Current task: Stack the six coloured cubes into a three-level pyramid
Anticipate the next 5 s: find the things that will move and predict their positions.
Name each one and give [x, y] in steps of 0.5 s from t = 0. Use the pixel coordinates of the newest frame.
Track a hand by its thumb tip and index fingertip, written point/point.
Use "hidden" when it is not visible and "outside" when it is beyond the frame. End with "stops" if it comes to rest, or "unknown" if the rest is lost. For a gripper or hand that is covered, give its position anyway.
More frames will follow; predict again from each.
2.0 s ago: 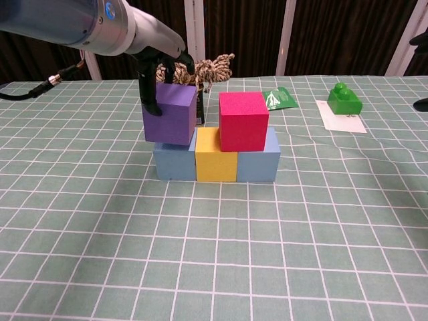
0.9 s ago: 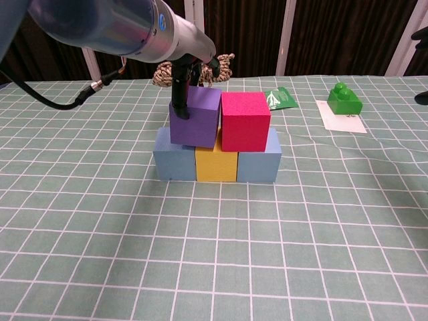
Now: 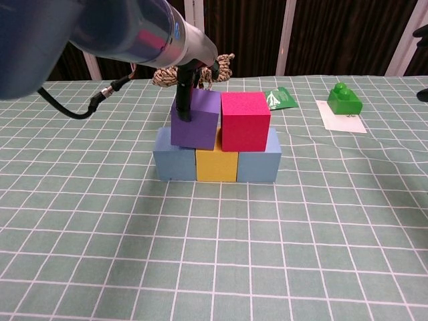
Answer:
left robot hand: [187, 120]/[195, 94] [188, 120]/[196, 95] [185, 119]/[193, 94] [187, 119]/[195, 94] [187, 121]/[195, 95] [187, 122]/[195, 96] [186, 123]/[195, 96] [185, 124]/[194, 96] [185, 124]/[194, 92] [181, 123]/[191, 87] [164, 118]/[177, 79]
right robot hand: [419, 96]/[414, 34] [418, 96]/[414, 35] [417, 98]/[413, 36] [417, 99]/[412, 37] [417, 100]/[412, 38] [416, 100]/[411, 38] [416, 100]/[411, 38] [416, 100]/[411, 39] [416, 101]/[411, 39] [415, 102]/[410, 40] [414, 105]/[409, 44]

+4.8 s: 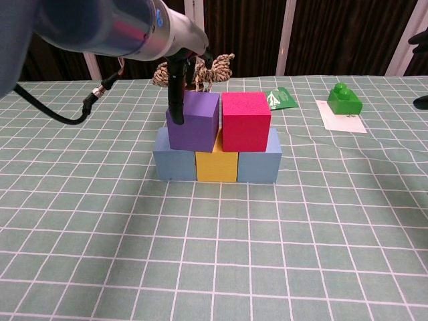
purple cube: [193, 121] [193, 121] [193, 121] [193, 121] [194, 121] [203, 121] stops
left robot hand: [179, 122]/[189, 84] [147, 114]/[165, 72] [108, 126]/[128, 89] [105, 145]/[127, 109] [128, 160]/[150, 123] [138, 165]/[159, 128] [131, 152]/[151, 115] [106, 122]/[129, 66] outside outside outside
right robot hand: [415, 103]/[410, 41] [413, 108]/[407, 46] [410, 117]/[403, 54] [408, 122]/[398, 60] [407, 123]/[397, 60] [407, 122]/[397, 58] [409, 121]/[399, 58] [412, 126]/[401, 62] [420, 145]/[400, 83] [427, 165]/[406, 105] [427, 174]/[421, 114]

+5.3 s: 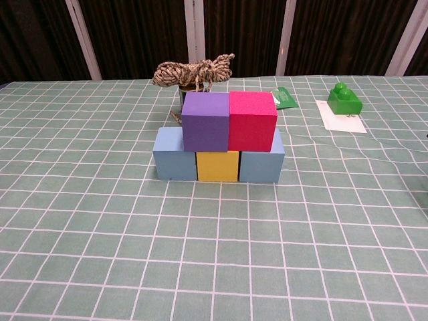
light green cube: hidden hidden hidden hidden [423, 172] [407, 111] [341, 54] [261, 45] [246, 52] [235, 60] [226, 64]
right robot hand: outside outside outside outside outside [415, 121]/[406, 66] [346, 67]/[342, 27] [265, 58]/[262, 20] [247, 64]/[247, 28] [232, 68]/[239, 33] [225, 72]/[233, 39]

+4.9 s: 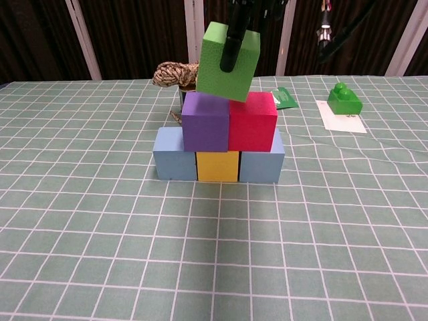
light green cube: [228, 62] [220, 73] [219, 73] [219, 73] [226, 74] [230, 75] [231, 75] [234, 77] stops
right robot hand: [226, 70]/[235, 36] [219, 82]/[228, 48] [218, 83]/[226, 48] [219, 83]/[226, 48] [225, 84]/[230, 50] [229, 84]/[232, 50] [231, 84]/[234, 50] [233, 87]/[235, 53] [233, 87]/[235, 52] [233, 89]/[235, 55] [232, 90]/[234, 56]

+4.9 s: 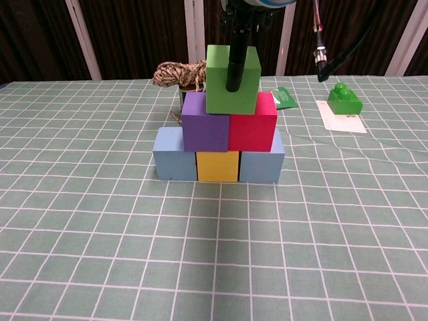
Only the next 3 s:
right robot hand: [232, 90]/[234, 56] [233, 91]/[235, 57] [233, 92]/[234, 58] [231, 92]/[232, 56] [228, 93]/[222, 44] [249, 80]/[233, 20] [350, 56]/[348, 4]

